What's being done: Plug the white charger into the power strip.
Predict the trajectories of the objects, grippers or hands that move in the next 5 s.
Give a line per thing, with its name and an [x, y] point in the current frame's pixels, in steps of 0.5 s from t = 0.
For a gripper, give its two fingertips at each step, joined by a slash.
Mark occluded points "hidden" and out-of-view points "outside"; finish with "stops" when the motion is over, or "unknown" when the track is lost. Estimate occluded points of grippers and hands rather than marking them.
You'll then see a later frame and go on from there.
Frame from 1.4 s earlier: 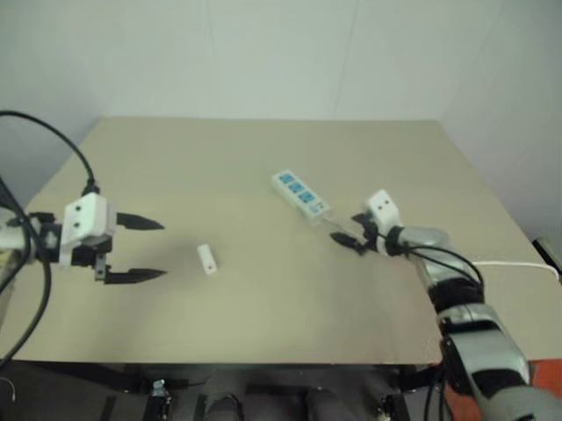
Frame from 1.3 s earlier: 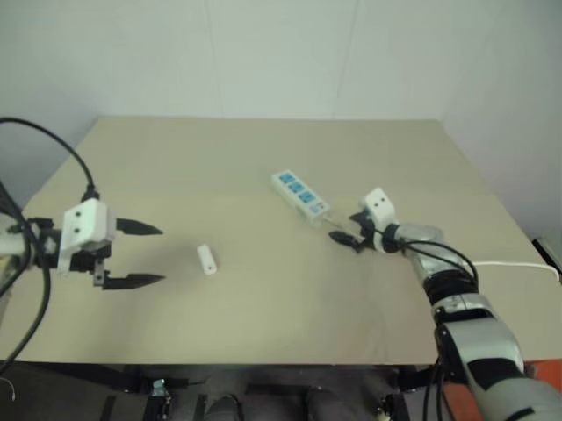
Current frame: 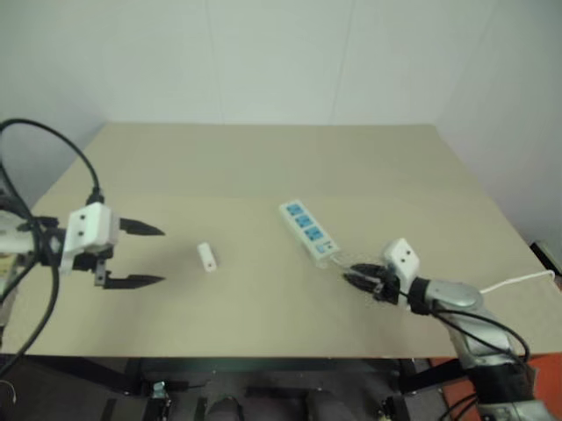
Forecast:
left gripper: [166, 234]/[166, 278] [170, 234]/[171, 277] [172, 235]/[173, 279] [174, 234]/[175, 278] [207, 229]/[191, 266] [239, 231]/[205, 257] [237, 261]/[196, 271] [235, 262]/[193, 271] [235, 266]/[192, 274] [233, 267]/[196, 273] [232, 255]/[218, 260]
right gripper: [350, 267]/[342, 275] [346, 251]/[325, 263] [342, 242]/[314, 253] [337, 245]/[306, 253] [335, 244]/[306, 251] [335, 243]/[307, 251] [338, 245]/[310, 253] stops

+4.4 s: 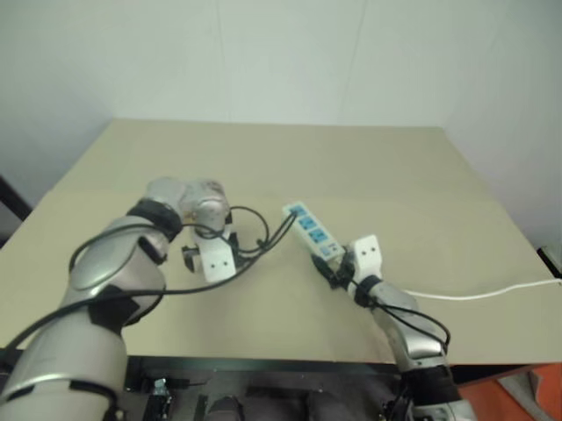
white power strip with blue sockets: [313, 234] [313, 234] [294, 242] [241, 274] [237, 278] [237, 278] [237, 278] [237, 278] [237, 278] [240, 279] [241, 280]
white charger: hidden hidden [268, 208] [247, 232] [244, 254] [248, 259] [250, 262] [252, 264] [252, 270] [252, 274] [254, 275]
left gripper: [236, 267]/[194, 274] [220, 268]/[205, 271] [279, 205]/[268, 218] [256, 216]/[258, 229] [254, 240]/[255, 253] [257, 245]/[258, 257] [259, 248]/[260, 259] [261, 250]/[263, 261] [262, 257]/[263, 270] [260, 260]/[263, 275] [262, 261]/[264, 275]
right gripper: [339, 246]/[311, 254] [339, 246]/[311, 255] [325, 244]/[302, 262] [277, 258]/[270, 289] [271, 261]/[265, 293] [272, 261]/[265, 293] [273, 261]/[266, 293] [273, 261]/[266, 293] [272, 262]/[265, 295] [275, 263]/[268, 295] [277, 264]/[269, 296]

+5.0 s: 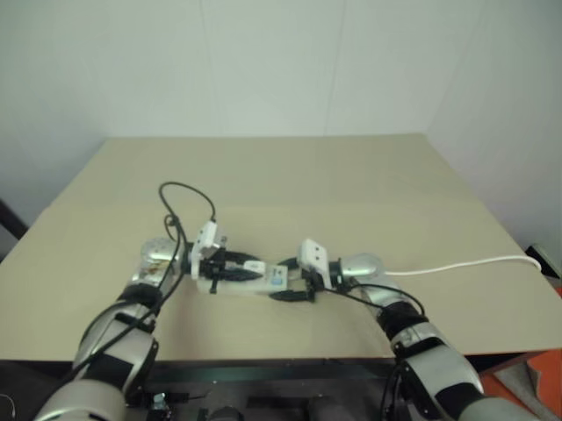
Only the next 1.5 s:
left gripper: [262, 261]/[264, 275] [249, 259]/[249, 290] [215, 255]/[211, 293] [162, 251]/[161, 293]
right gripper: [277, 264]/[269, 296] [274, 265]/[266, 296] [288, 263]/[283, 297] [361, 263]/[361, 303]

